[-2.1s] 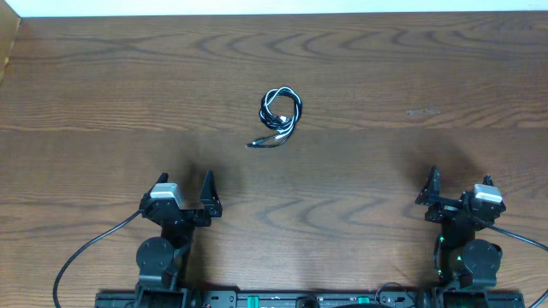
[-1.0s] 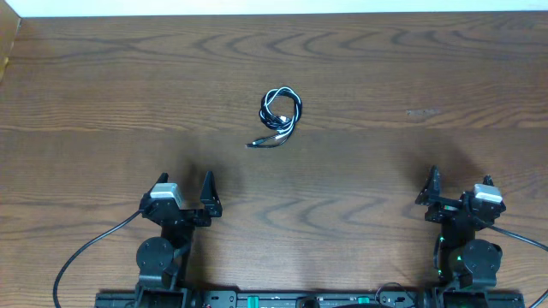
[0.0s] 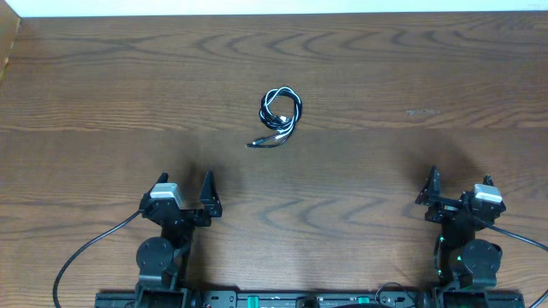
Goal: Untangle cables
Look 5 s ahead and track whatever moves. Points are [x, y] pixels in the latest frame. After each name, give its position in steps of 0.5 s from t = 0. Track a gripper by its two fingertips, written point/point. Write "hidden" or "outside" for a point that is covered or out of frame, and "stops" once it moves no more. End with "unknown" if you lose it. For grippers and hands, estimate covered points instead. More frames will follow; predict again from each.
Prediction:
robot's left gripper: [170, 174]/[212, 173] [170, 174]/[212, 173] [170, 174]/[212, 173] [170, 174]/[212, 173] [170, 174]/[212, 173] [170, 174]/[212, 173] [170, 174]/[212, 173] [170, 174]/[212, 173] [170, 174]/[212, 173] [137, 164]/[186, 159] [105, 151]/[163, 144]

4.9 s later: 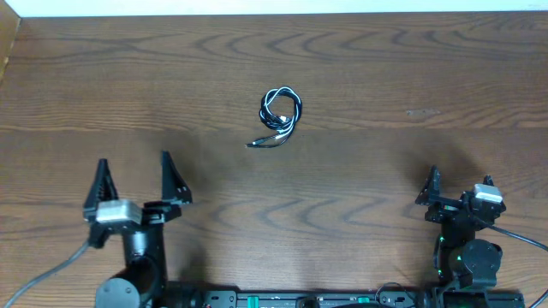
robot's left gripper: [111, 159]/[168, 152] [107, 108]/[171, 108] [160, 98]/[210, 104] [197, 101]/[239, 107] [200, 103]/[242, 109] [201, 103]/[242, 109] [206, 102]/[237, 107] [225, 108]/[227, 108] [236, 118]/[237, 118] [254, 120]/[262, 119] [259, 111]/[271, 110]
robot's right gripper: [434, 167]/[483, 177] [438, 166]/[488, 176] [453, 156]/[509, 165] [468, 152]/[536, 156] [436, 83]/[501, 68] [399, 72]/[444, 57] [379, 91]/[415, 83] [370, 88]/[402, 90] [382, 89]/[382, 89] [338, 103]/[343, 104] [319, 123]/[333, 126]

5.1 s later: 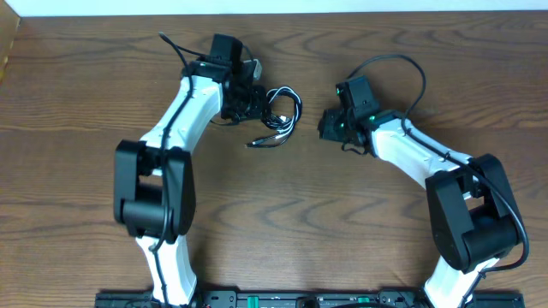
black cable: [279, 119] [281, 119] [282, 117] [281, 110] [281, 108] [279, 120] [277, 132] [284, 159] [293, 166] [289, 159] [297, 153]
white cable: [281, 115] [283, 115] [284, 112] [283, 106] [283, 105] [283, 118] [283, 130] [291, 159] [301, 167] [296, 160] [305, 152]
robot's left gripper: [260, 113]/[271, 112] [263, 124]/[275, 123] [263, 121]/[274, 119] [259, 114]/[272, 110] [257, 109]/[272, 102] [266, 114]/[275, 111] [268, 130]/[270, 130] [277, 155]/[278, 155] [286, 158]/[287, 158] [282, 149]/[282, 149] [287, 139]/[288, 139]
robot's right gripper: [320, 127]/[335, 130] [322, 128]/[339, 131] [322, 127]/[339, 131] [322, 127]/[339, 131] [322, 127]/[339, 131] [322, 127]/[339, 131] [325, 128]/[336, 130] [304, 136]/[320, 139] [304, 148]/[318, 151] [299, 137]/[314, 140] [330, 122]/[344, 129]

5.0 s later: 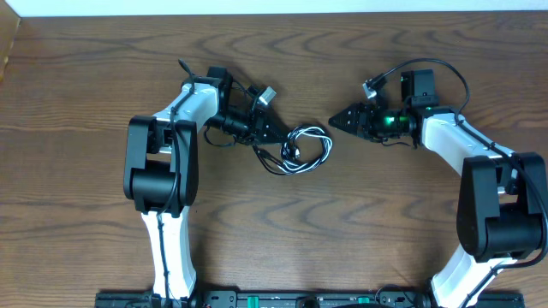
black cable: [297, 153] [298, 153] [297, 153] [296, 152] [295, 140] [295, 130] [295, 128] [295, 128] stops
white cable: [305, 152] [304, 153] [303, 153] [301, 153] [299, 142] [298, 132] [298, 130] [298, 129] stops
robot's left gripper: [287, 139]/[288, 139] [287, 138]/[288, 138] [286, 139]/[287, 139] [271, 142]/[284, 137] [254, 133]/[272, 129] [235, 136]/[258, 125] [255, 130]/[277, 117] [253, 130]/[276, 112] [258, 135]/[278, 118] [260, 122]/[271, 113] [256, 126]/[274, 111]
robot's right gripper: [330, 122]/[344, 129] [310, 137]/[324, 139] [311, 143]/[311, 143] [312, 142]/[312, 142] [311, 136]/[311, 136] [313, 124]/[313, 124] [312, 125]/[312, 125] [312, 124]/[312, 124] [311, 122]/[311, 122] stops

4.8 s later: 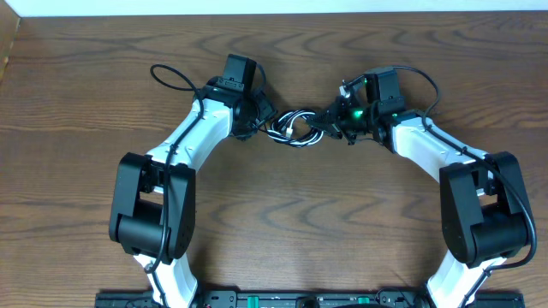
black cable: [292, 127] [290, 126] [290, 126] [290, 124] [293, 129] [296, 133] [295, 134] [291, 131] [286, 127] [283, 125] [281, 124]
white cable: [295, 128] [293, 127] [293, 127] [293, 127] [296, 132] [298, 135] [298, 134] [295, 127] [289, 123] stops
robot's left gripper: [256, 126]/[274, 111] [261, 121]/[267, 116] [262, 116]/[264, 115] [264, 103]/[265, 102] [284, 109]/[285, 108] [286, 125]/[288, 125] [281, 129]/[283, 129] [283, 138]/[285, 139] [296, 126]/[297, 126] [280, 124]/[300, 126] [265, 111]/[287, 111]
robot's right gripper: [308, 123]/[308, 123] [306, 122]/[306, 122] [307, 122]/[307, 122] [307, 122]/[307, 122] [308, 122]/[308, 122] [309, 122]/[309, 122] [309, 122]/[309, 122] [303, 112]/[303, 112] [293, 110]/[293, 110] stops

